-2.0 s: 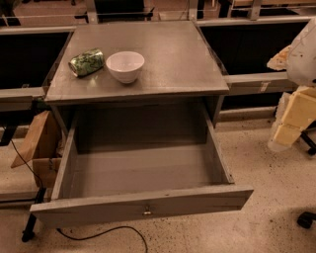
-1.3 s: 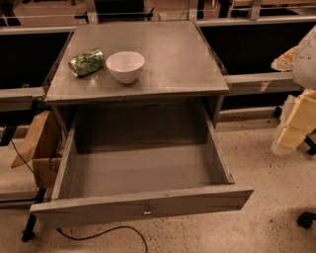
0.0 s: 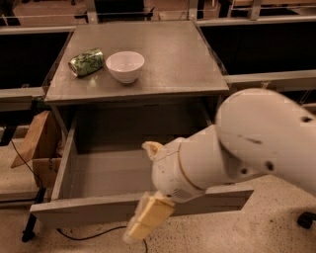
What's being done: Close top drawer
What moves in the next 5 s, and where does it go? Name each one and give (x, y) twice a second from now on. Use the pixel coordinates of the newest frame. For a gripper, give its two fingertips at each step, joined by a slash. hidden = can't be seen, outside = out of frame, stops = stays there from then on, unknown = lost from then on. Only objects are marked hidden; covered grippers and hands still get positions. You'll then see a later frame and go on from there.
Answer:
gray wooden drawer: (142, 161) (142, 161) (142, 161) (142, 161) (142, 161) (142, 161) (142, 161) (141, 159) (141, 156) (141, 153) (142, 149)
robot gripper with yellow fingers: (144, 145)/(129, 239) (111, 152)/(99, 247) (110, 153)/(100, 248) (106, 172)/(104, 250) (101, 199)/(102, 241) (110, 212)/(111, 228) (112, 215)/(113, 224) (110, 212)/(110, 219) (108, 209)/(108, 215) (109, 205)/(109, 211) (109, 198)/(109, 204)

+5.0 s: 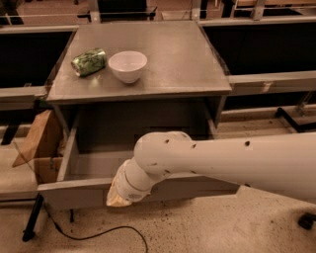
gray wooden drawer: (142, 149) (141, 144) (139, 139) (139, 136) (139, 132) (138, 129) (137, 127) (138, 123) (138, 119) (138, 116) (138, 114)
robot gripper with yellow fingers: (109, 198)/(109, 204) (104, 189)/(104, 206) (102, 173)/(104, 222) (95, 170)/(96, 209) (88, 167)/(88, 196) (81, 165)/(80, 184) (74, 166)/(73, 172) (76, 156)/(73, 179) (78, 146)/(74, 185) (78, 139)/(72, 186) (72, 140)/(65, 179)

